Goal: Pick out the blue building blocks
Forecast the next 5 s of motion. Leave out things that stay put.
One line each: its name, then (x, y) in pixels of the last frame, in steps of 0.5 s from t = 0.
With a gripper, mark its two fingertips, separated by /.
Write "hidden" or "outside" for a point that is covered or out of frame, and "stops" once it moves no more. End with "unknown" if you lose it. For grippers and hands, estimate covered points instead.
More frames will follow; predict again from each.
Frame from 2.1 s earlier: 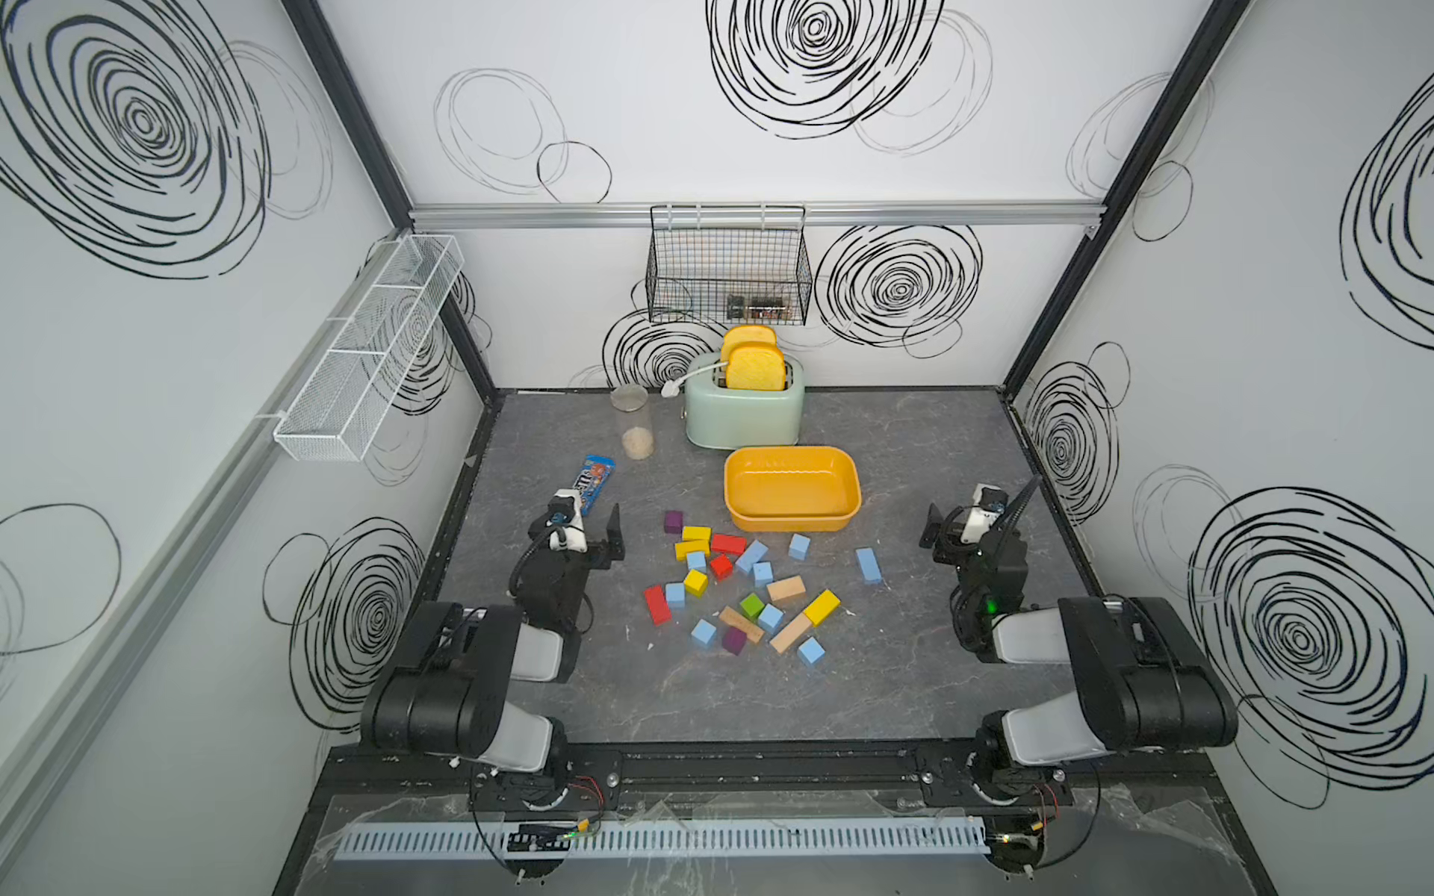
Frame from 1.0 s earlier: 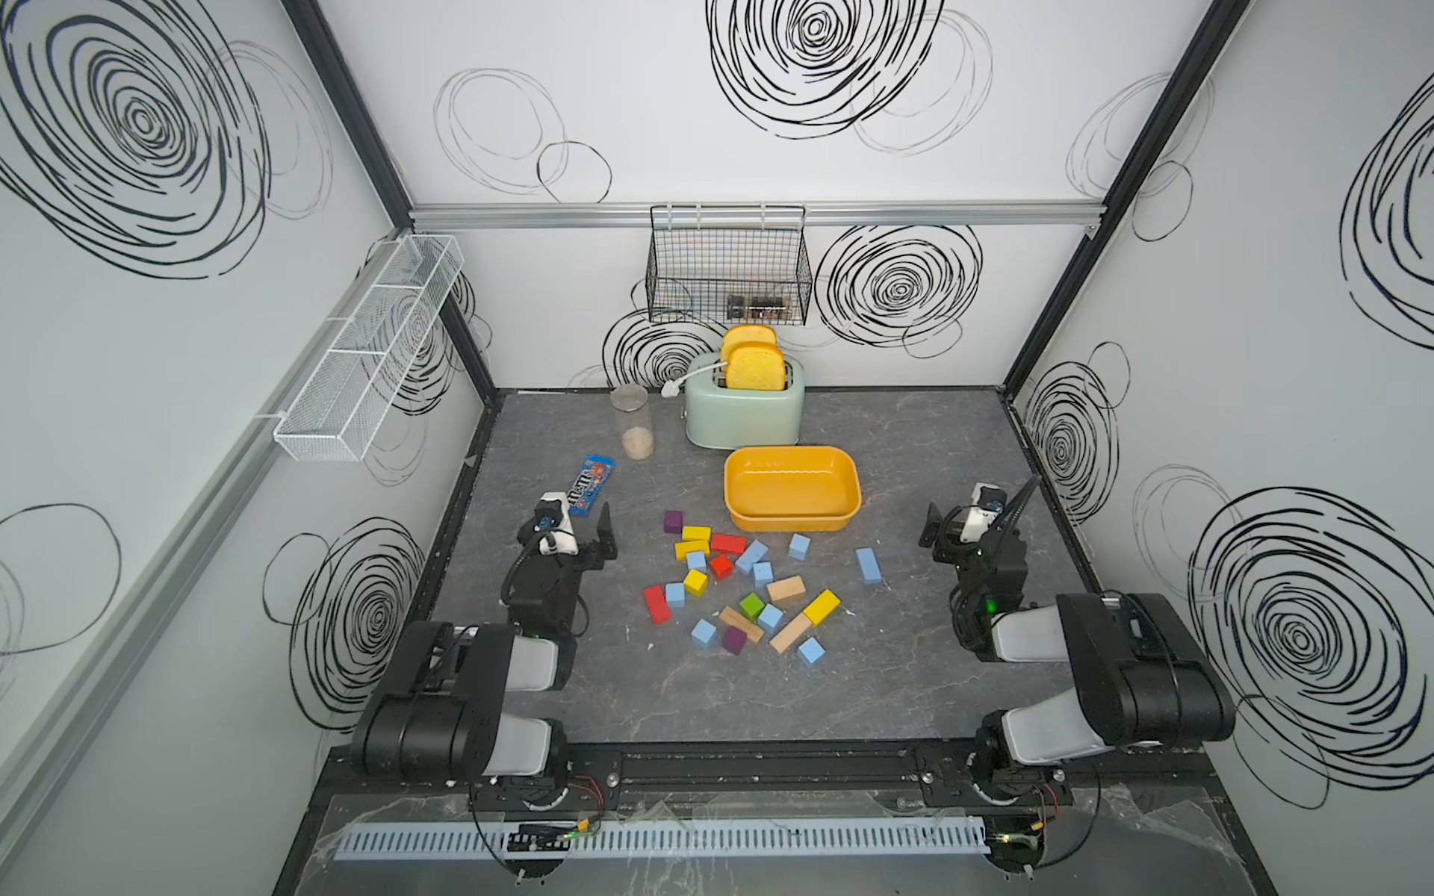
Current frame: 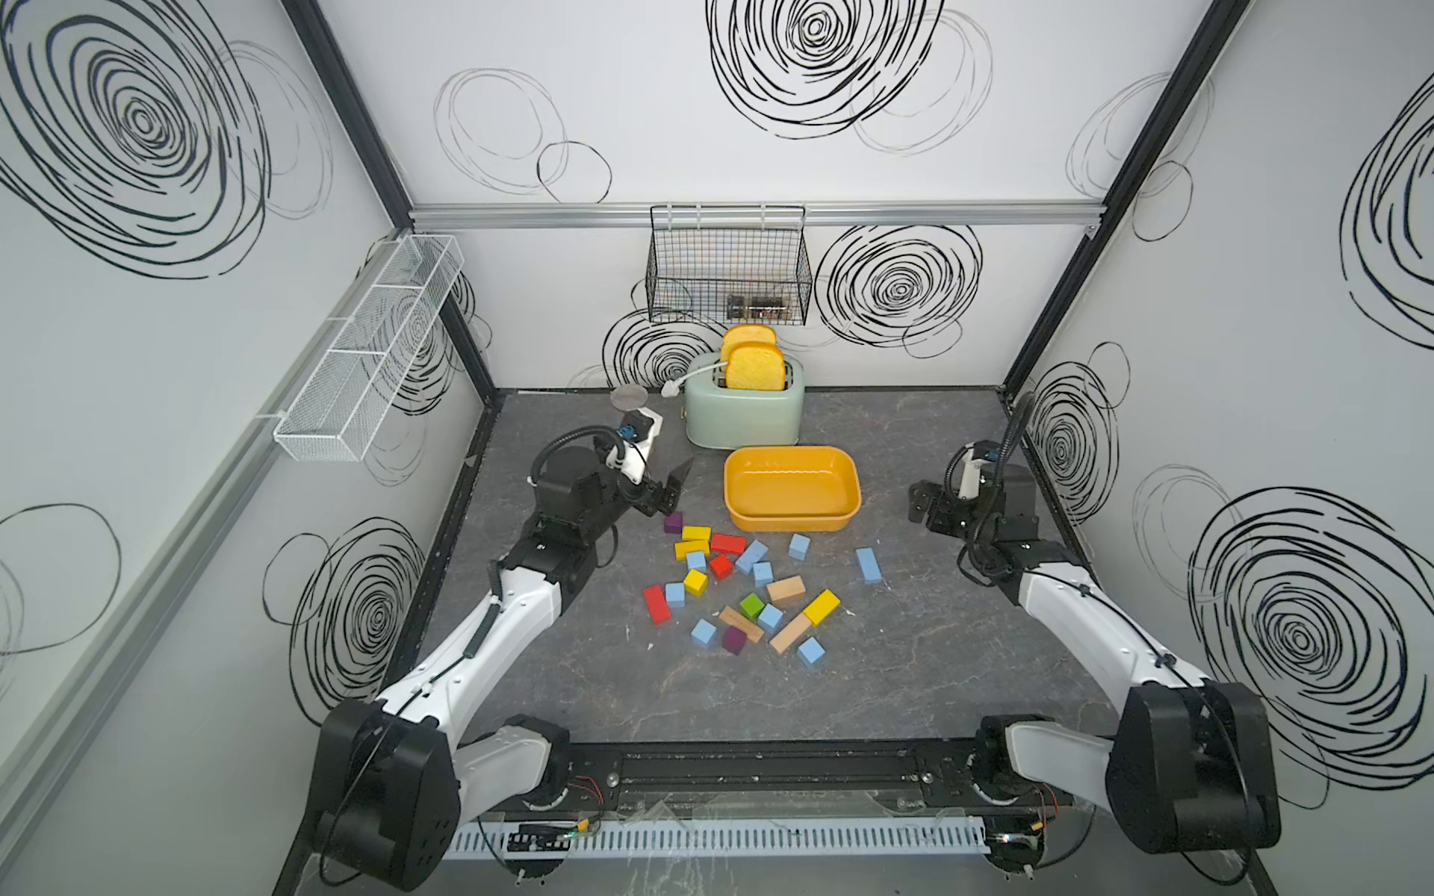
left gripper: (634, 439)/(695, 457) (697, 499)/(744, 521) (722, 524)/(761, 549) (717, 522)/(756, 547) (712, 518)/(751, 543) (707, 514)/(747, 538) (705, 512)/(746, 537) (704, 511)/(746, 535) (694, 500)/(739, 523) (684, 488)/(731, 510) (674, 477)/(724, 497)
right gripper: (912, 486)/(954, 479) (882, 525)/(913, 510) (864, 559)/(888, 544) (860, 567)/(882, 558) (858, 567)/(879, 559) (856, 567)/(877, 560) (857, 562)/(877, 555) (858, 556)/(878, 549) (845, 529)/(864, 523) (831, 503)/(850, 497) (818, 477)/(836, 470)

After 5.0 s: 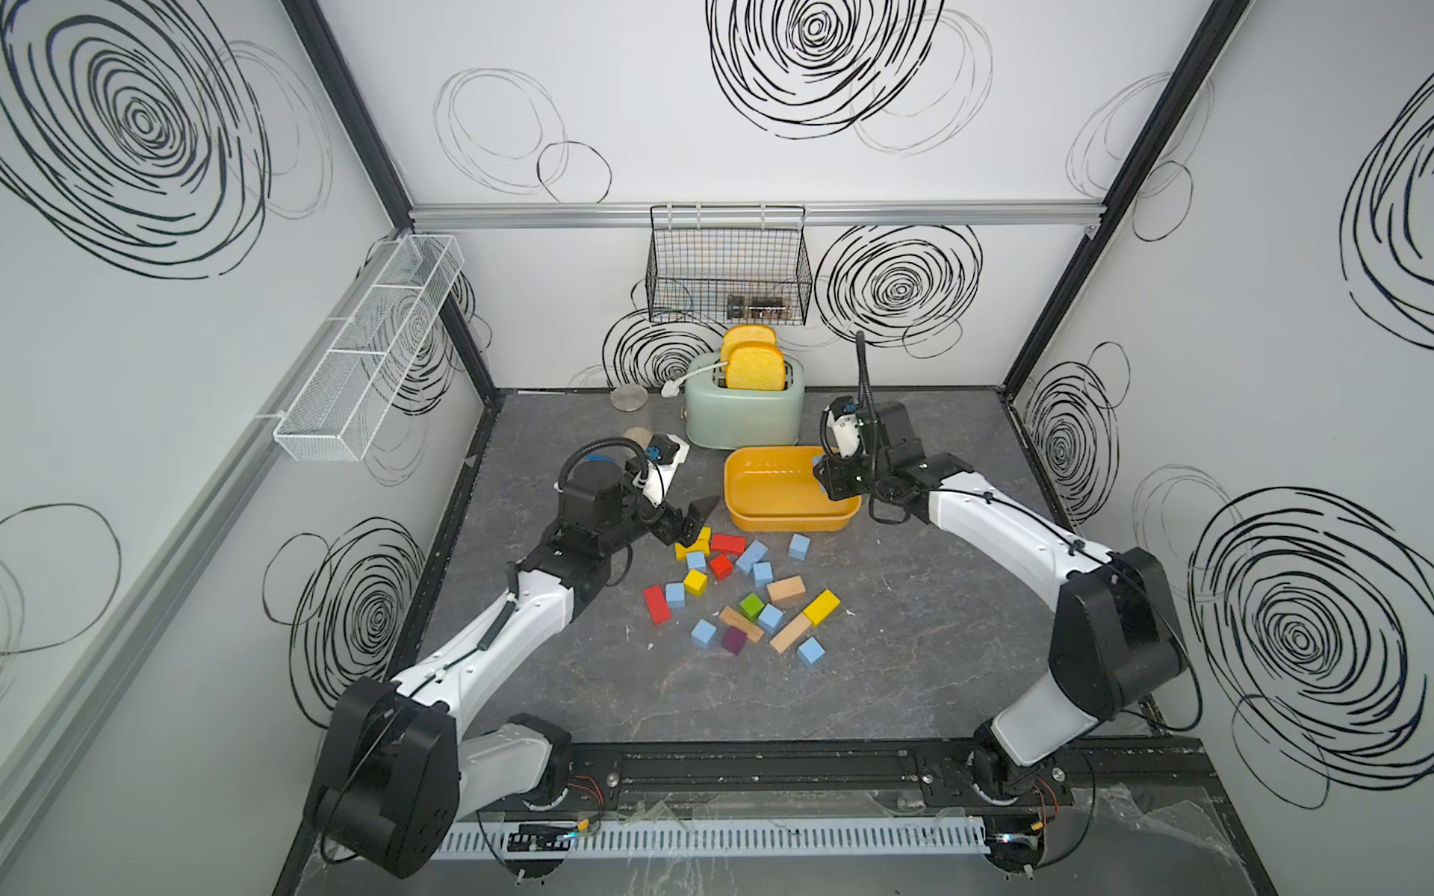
left gripper: (674, 477)/(724, 497) (674, 482)/(721, 502) (677, 491)/(724, 511) (678, 492)/(724, 512) (679, 492)/(724, 513) (680, 491)/(725, 513) (687, 504)/(729, 528) (701, 539)/(738, 565) (715, 573)/(746, 603) (710, 599)/(738, 630) (707, 611)/(734, 642)
right gripper: (818, 477)/(836, 470) (800, 479)/(818, 473) (793, 488)/(811, 482) (792, 493)/(810, 486) (788, 491)/(808, 483) (782, 482)/(807, 470) (782, 490)/(811, 474) (792, 522)/(822, 505) (802, 553)/(834, 535) (805, 617)/(837, 596) (807, 647)/(834, 627)

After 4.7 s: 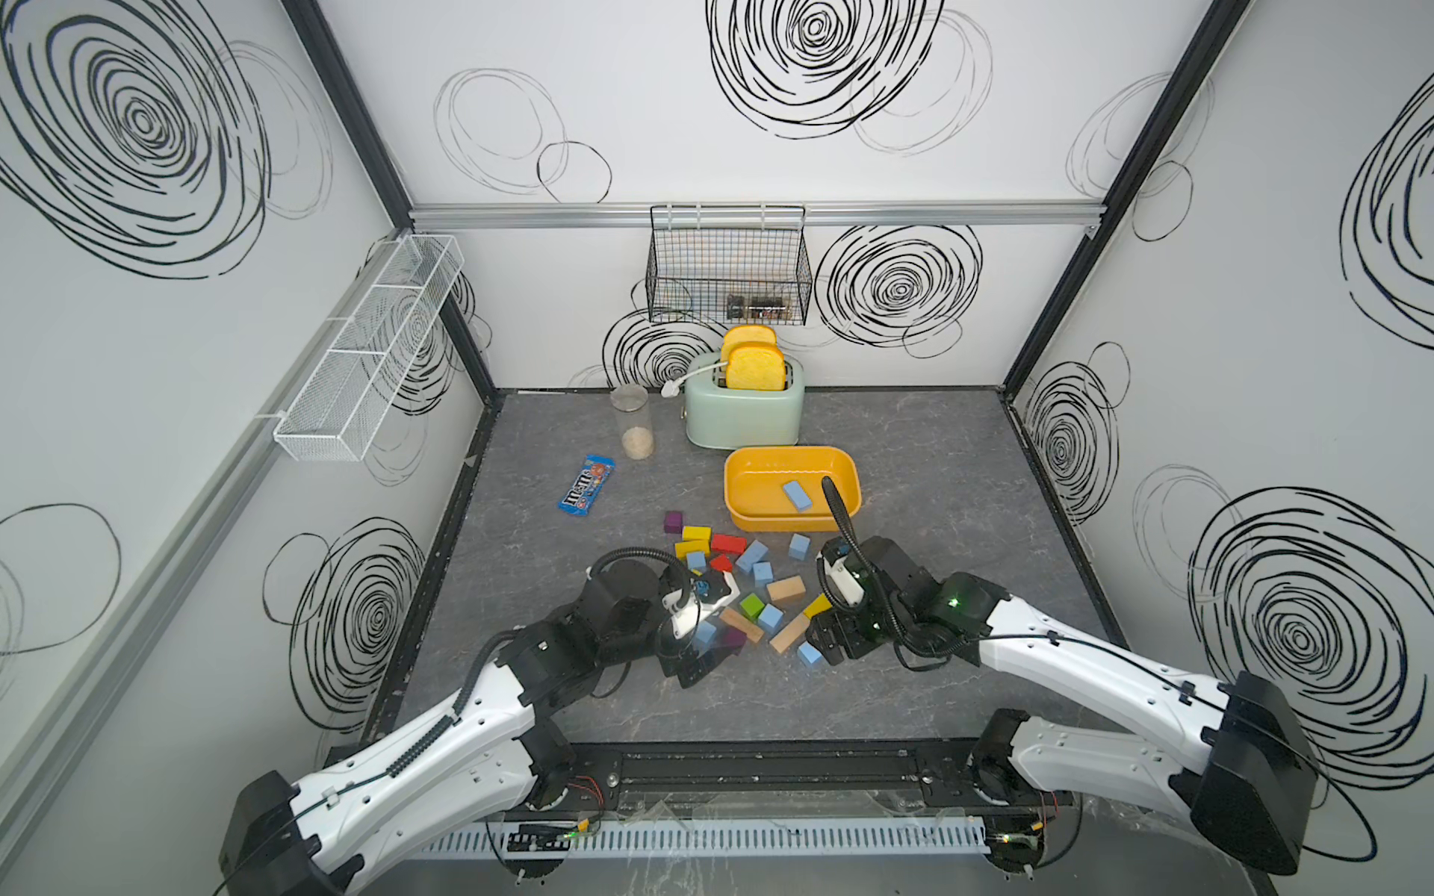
left gripper: (708, 609)/(735, 641) (706, 612)/(733, 643) (704, 612)/(731, 642) (703, 611)/(730, 640) (701, 609)/(728, 638) (701, 607)/(728, 636) (700, 607)/(727, 636) (694, 598)/(724, 628) (686, 575)/(722, 603) (676, 516)/(725, 537) (685, 488)/(737, 508)
right gripper: (807, 643)/(838, 620) (807, 650)/(831, 632) (803, 655)/(826, 638) (800, 659)/(821, 643) (800, 659)/(820, 643) (798, 656)/(818, 641) (798, 656)/(818, 641) (798, 644)/(818, 628) (800, 613)/(820, 598) (809, 543)/(829, 529) (815, 489)/(833, 478)

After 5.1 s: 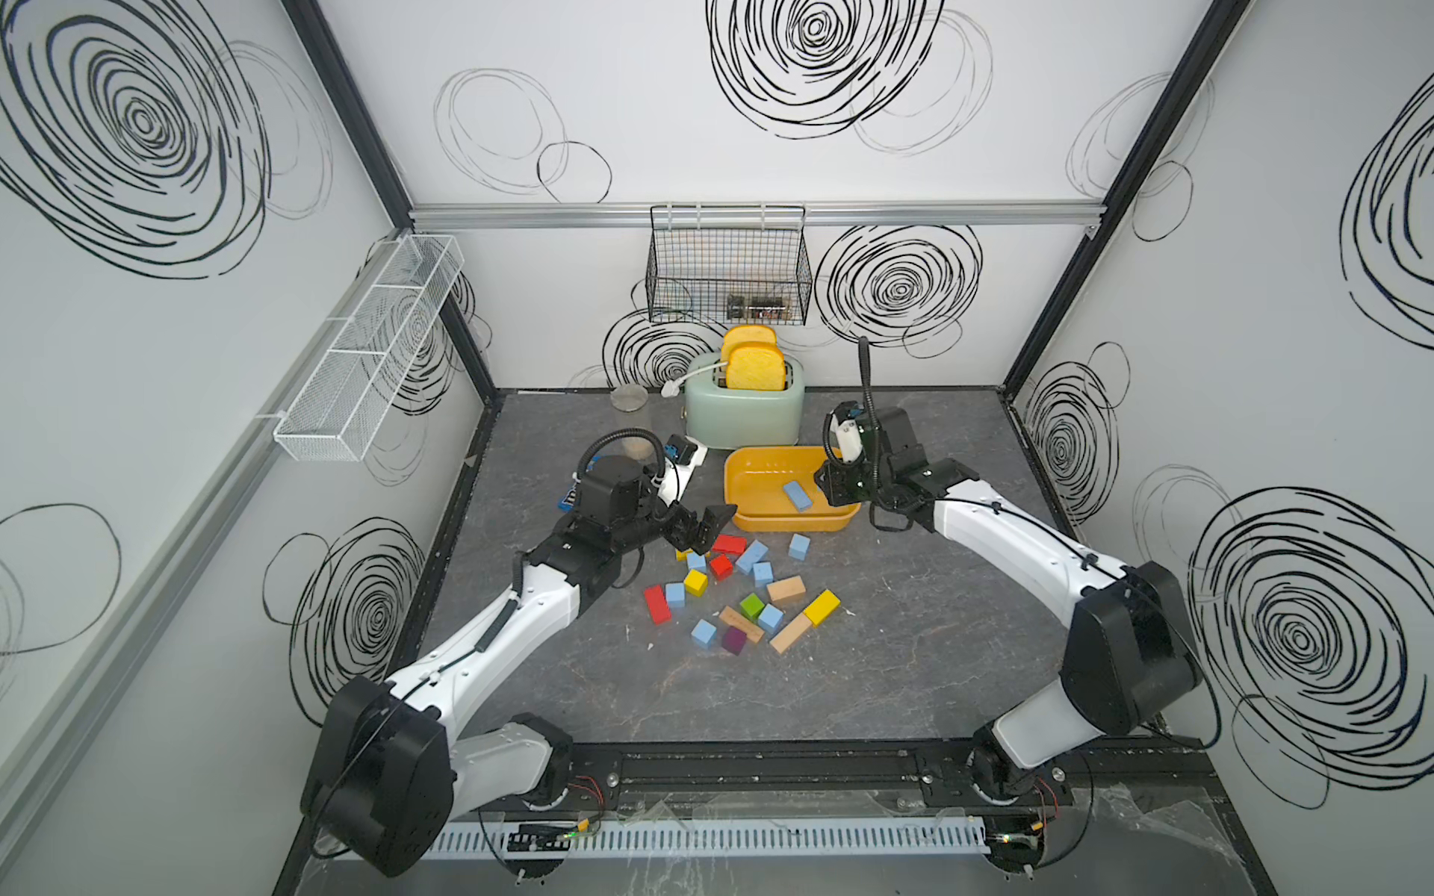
left gripper: (688, 484)/(739, 504) (701, 484)/(744, 506) (708, 491)/(746, 515) (708, 492)/(746, 517) (706, 491)/(743, 516) (702, 473)/(742, 497) (705, 484)/(735, 513) (711, 537)/(730, 571) (710, 583)/(723, 617) (701, 614)/(715, 645) (699, 616)/(710, 647)
right gripper: (816, 479)/(834, 468) (820, 466)/(838, 457) (811, 479)/(829, 470) (807, 485)/(825, 476) (801, 484)/(825, 472) (786, 464)/(814, 449) (795, 486)/(828, 472) (794, 548)/(834, 536) (791, 599)/(834, 587) (791, 634)/(834, 620) (789, 634)/(831, 620)

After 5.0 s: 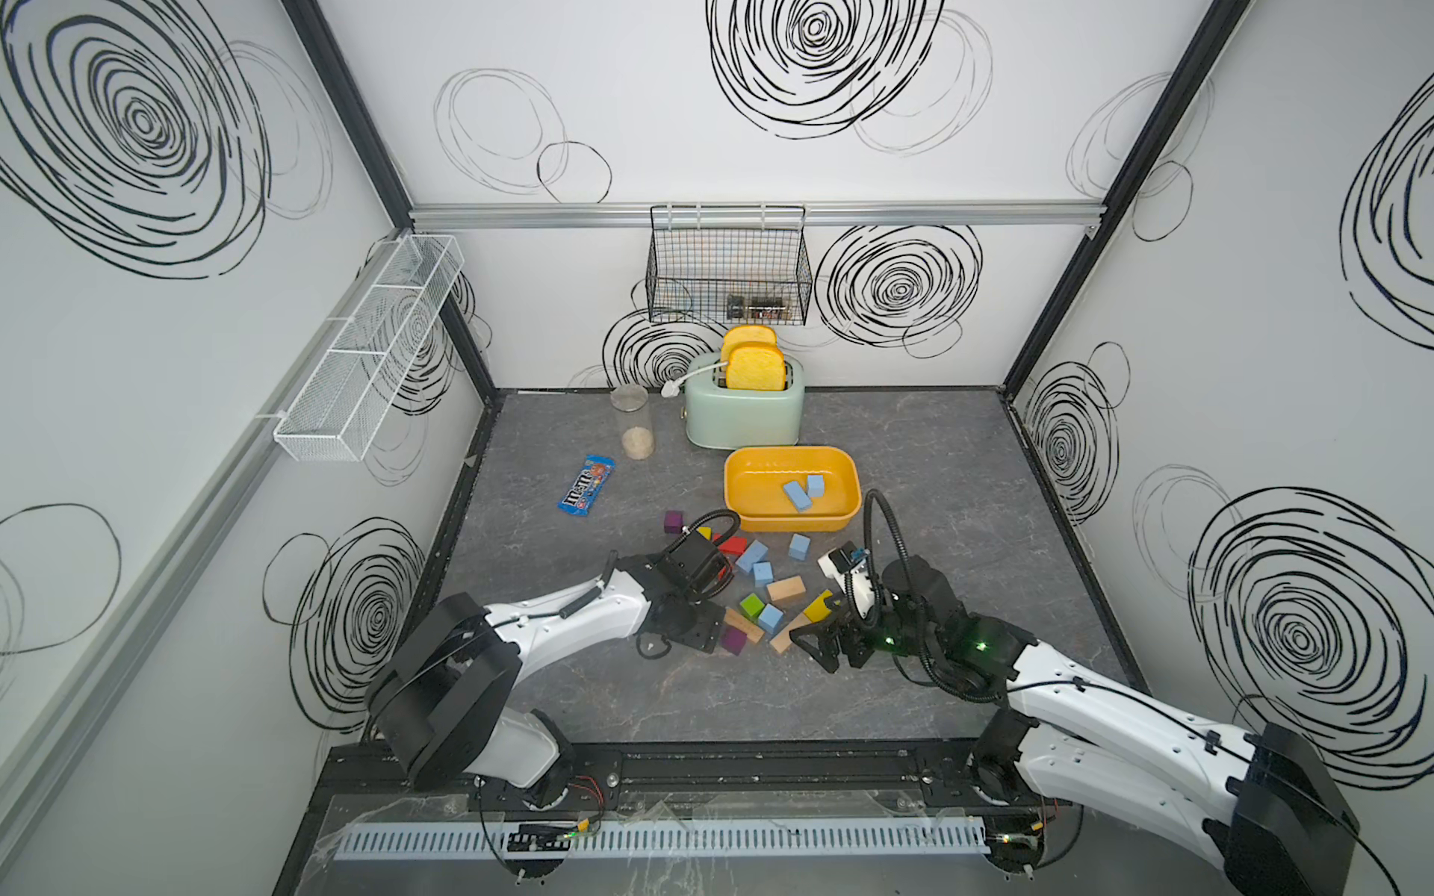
left gripper: (699, 616)/(710, 647) (699, 620)/(706, 645) (699, 619)/(706, 643) (699, 618)/(706, 641) (704, 607)/(711, 630) (718, 560)/(725, 582) (743, 520)/(748, 542) (769, 484)/(774, 506) (770, 475)/(774, 496) stops
right gripper: (789, 634)/(831, 620) (786, 632)/(829, 618) (788, 630)/(831, 616) (791, 628)/(833, 614) (803, 604)/(846, 592) (816, 562)/(860, 547) (820, 534)/(864, 520) (822, 510)/(865, 499) (817, 508)/(858, 497) stops

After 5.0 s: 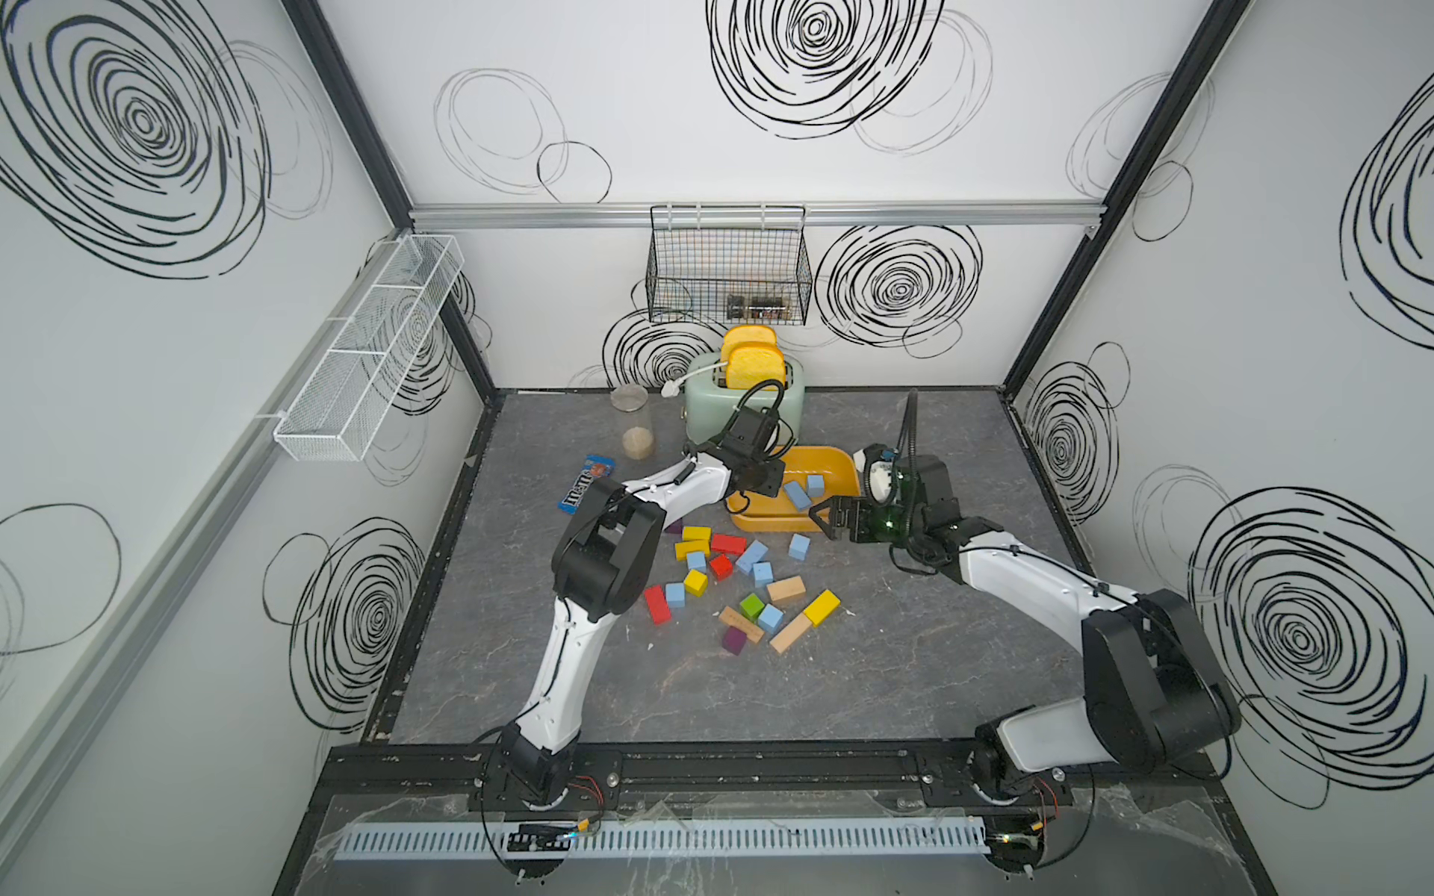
left gripper: (771, 470)/(773, 493) (771, 470)/(773, 493) (778, 461)/(778, 493) (780, 453)/(778, 487) (766, 460)/(760, 496) (726, 493)/(719, 533) (690, 533)/(683, 575) (685, 561)/(678, 600) (683, 575)/(678, 610) (690, 573)/(688, 605) (697, 573)/(692, 603)
right gripper: (809, 508)/(849, 497) (809, 508)/(849, 497) (807, 508)/(847, 497) (807, 510)/(850, 499) (800, 521)/(844, 507) (787, 550)/(828, 528) (777, 578)/(815, 552) (770, 585)/(810, 562) (768, 587)/(809, 564) (773, 585)/(813, 562) (782, 576)/(822, 556)

